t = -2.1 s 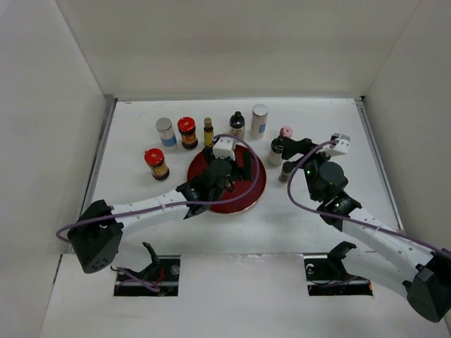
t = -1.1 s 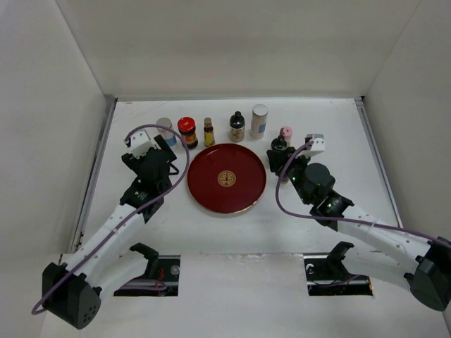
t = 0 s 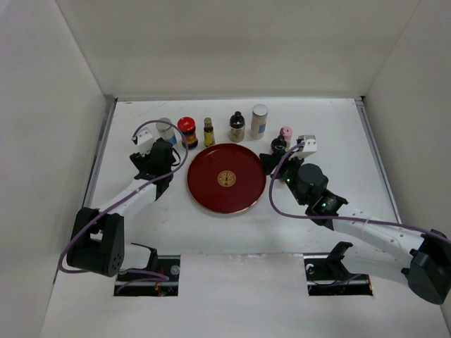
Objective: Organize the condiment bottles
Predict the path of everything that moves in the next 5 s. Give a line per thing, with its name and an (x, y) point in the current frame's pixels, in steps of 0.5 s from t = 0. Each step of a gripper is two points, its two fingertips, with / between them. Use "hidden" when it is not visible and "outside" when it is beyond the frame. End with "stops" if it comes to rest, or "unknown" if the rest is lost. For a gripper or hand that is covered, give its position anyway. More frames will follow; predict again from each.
black-capped white powder bottle: (276, 151) (276, 151) (276, 151) (276, 151) (276, 151) (276, 151) (273, 151) (258, 153) (244, 154) (238, 154) (237, 154)
robot's left gripper: (147, 163)/(162, 155) (181, 147)/(200, 143) (206, 146)/(223, 145) (206, 139)/(229, 137) (192, 139)/(217, 136) (184, 160)/(207, 155) (179, 161)/(200, 154) (168, 161)/(188, 152) (164, 162)/(183, 152) (166, 165)/(185, 155) (175, 142)/(196, 133)
robot's right gripper: (260, 154)/(272, 153) (257, 154)/(273, 153) (257, 154)/(273, 153) (266, 151)/(278, 151) (274, 146)/(294, 150) (270, 140)/(291, 143) (273, 142)/(288, 144) (271, 130)/(286, 132) (239, 145)/(254, 144) (230, 146)/(247, 144) (243, 135)/(256, 134)

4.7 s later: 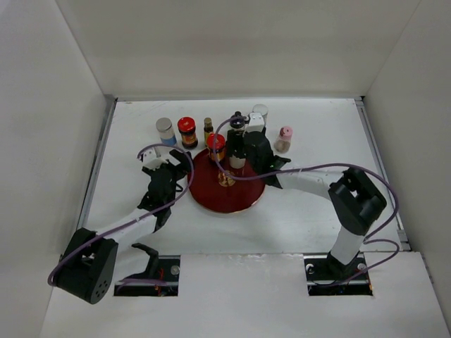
red-lidded sauce jar: (187, 132) (187, 132) (187, 132) hidden hidden hidden hidden hidden (202, 166) stops
robot's left gripper: (170, 162)/(189, 152) (174, 138)/(196, 130) (176, 133)/(198, 127) (181, 133)/(196, 129) (181, 142)/(198, 139) (177, 138)/(195, 135) (194, 156)/(212, 155) (192, 162)/(212, 161) (181, 150)/(203, 146) (158, 131)/(179, 122) (156, 126)/(176, 118)
robot's right gripper: (227, 142)/(247, 139) (254, 144)/(262, 143) (250, 152)/(269, 151) (249, 153)/(268, 151) (248, 154)/(267, 152) (248, 154)/(267, 152) (248, 154)/(267, 152) (247, 154)/(267, 152) (249, 154)/(265, 152) (253, 152)/(268, 151) (250, 154)/(268, 153)

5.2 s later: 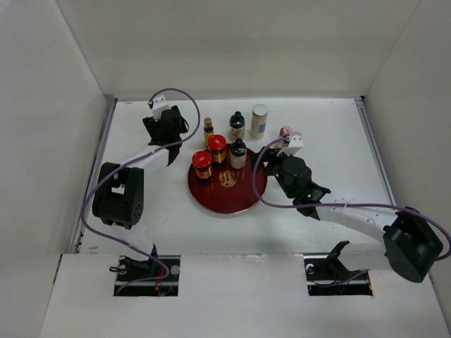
silver-lidded blue-label shaker: hidden hidden hidden (197, 182) (205, 183) stops
silver-lidded blue-label shaker: (259, 121) (259, 121) (259, 121) (259, 121) (259, 121) (259, 121) (259, 121) (259, 121) (264, 123) (261, 145) (241, 163)
robot's left gripper: (157, 129)/(175, 122) (155, 138)/(169, 133) (165, 160)/(182, 156) (184, 169)/(201, 170) (197, 173)/(213, 174) (191, 170)/(216, 171) (177, 158)/(202, 155) (175, 162)/(197, 156) (175, 163)/(198, 157) (172, 162)/(194, 155) (171, 162)/(193, 155)
robot's right gripper: (250, 153)/(268, 153) (250, 154)/(268, 153) (250, 154)/(268, 153) (253, 154)/(268, 154) (258, 152)/(267, 152) (250, 130)/(269, 131) (248, 111)/(268, 113) (251, 114)/(269, 115) (260, 116)/(274, 116) (260, 129)/(277, 129) (230, 160)/(245, 156)

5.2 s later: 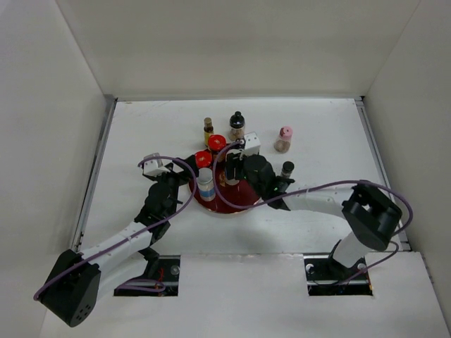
silver-lidded blue-label shaker: (233, 168) (225, 168) stops
black-capped brown spice bottle: (237, 127) (237, 127) (237, 127) (237, 127) (237, 127) (237, 127) (243, 121) (257, 127) (258, 156) (253, 162) (252, 165)
robot's left gripper: (171, 162)/(193, 155) (171, 163)/(192, 156) (170, 163)/(192, 155) (170, 164)/(191, 156) (169, 164)/(190, 156) (169, 164)/(190, 156) (169, 165)/(190, 157) (168, 165)/(189, 156) (165, 163)/(186, 154) (167, 164)/(186, 156) (171, 154)/(188, 146)
robot's right gripper: (225, 162)/(240, 158) (214, 162)/(231, 156) (220, 144)/(231, 141) (233, 109)/(252, 109) (225, 119)/(244, 117) (229, 124)/(246, 122) (233, 122)/(248, 121) (258, 107)/(275, 109) (253, 152)/(269, 151) (246, 159)/(262, 158) (246, 159)/(266, 158)

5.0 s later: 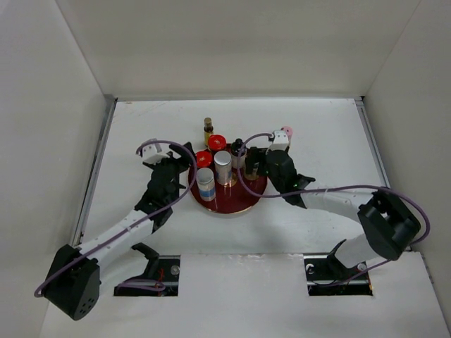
small yellow-label bottle: (209, 132) (209, 132) hidden hidden hidden hidden (232, 154) (237, 180) (230, 188) (223, 190) (223, 190)
robot's left gripper: (171, 151)/(189, 143) (190, 121)/(206, 118) (199, 119)/(213, 119) (203, 121)/(212, 121) (193, 118)/(200, 118) (185, 87)/(194, 86) (229, 147)/(237, 150) (235, 164)/(243, 167) (226, 173)/(234, 175) (219, 174)/(226, 177) (218, 171)/(234, 176)
robot's right gripper: (246, 159)/(267, 157) (264, 160)/(270, 160) (257, 161)/(273, 161) (257, 160)/(273, 161) (256, 161)/(272, 161) (258, 160)/(274, 161) (280, 153)/(296, 157) (279, 154)/(294, 158) (278, 155)/(296, 160) (278, 160)/(298, 166) (283, 161)/(294, 164)

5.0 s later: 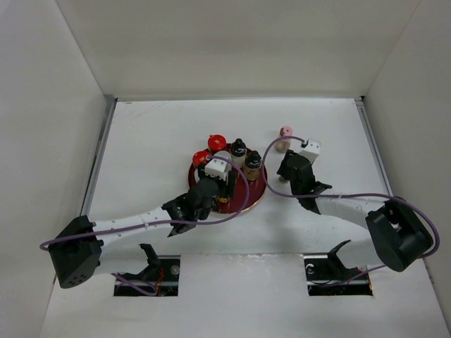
small black-lidded pepper jar: (286, 173) (281, 173) (260, 179) (241, 183) (236, 182) stops
pink-capped spice bottle: (283, 139) (283, 139) (283, 139) (283, 139) hidden hidden hidden (283, 139) (281, 143) (275, 157) (261, 177)
robot's left gripper: (218, 171)/(234, 176) (219, 170)/(239, 177) (217, 162)/(243, 171) (191, 146)/(219, 149) (174, 155)/(201, 153) (159, 158)/(183, 150) (159, 165)/(181, 155) stops
robot's right gripper: (283, 161)/(294, 164) (287, 156)/(297, 159) (256, 174)/(266, 174) (233, 175)/(243, 174) (227, 172)/(241, 170) (236, 157)/(249, 156) (278, 127)/(297, 133) (277, 129)/(294, 132) (281, 131)/(292, 133) (277, 150)/(289, 151) (256, 173)/(267, 172)

